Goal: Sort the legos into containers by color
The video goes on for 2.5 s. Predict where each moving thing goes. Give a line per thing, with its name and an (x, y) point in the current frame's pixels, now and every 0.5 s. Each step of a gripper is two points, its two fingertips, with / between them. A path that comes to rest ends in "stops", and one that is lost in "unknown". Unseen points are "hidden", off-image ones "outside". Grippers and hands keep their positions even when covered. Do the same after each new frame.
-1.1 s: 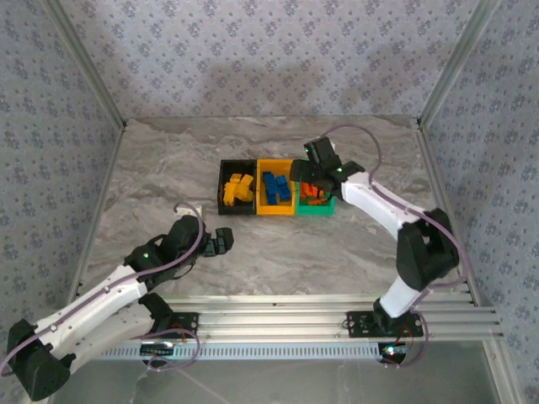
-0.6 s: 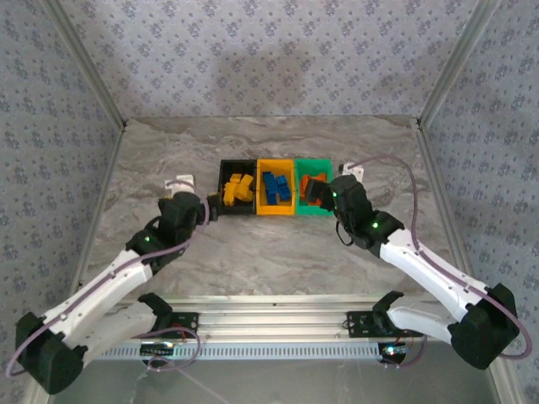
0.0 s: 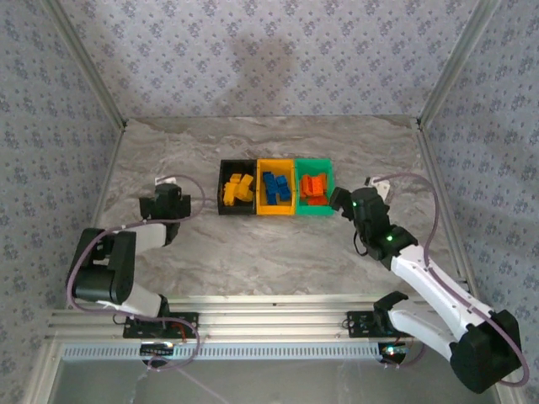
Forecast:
robot's right gripper: (341, 191)/(369, 203) (365, 187)/(397, 196) (371, 197)/(401, 203) (364, 194)/(393, 198) stops

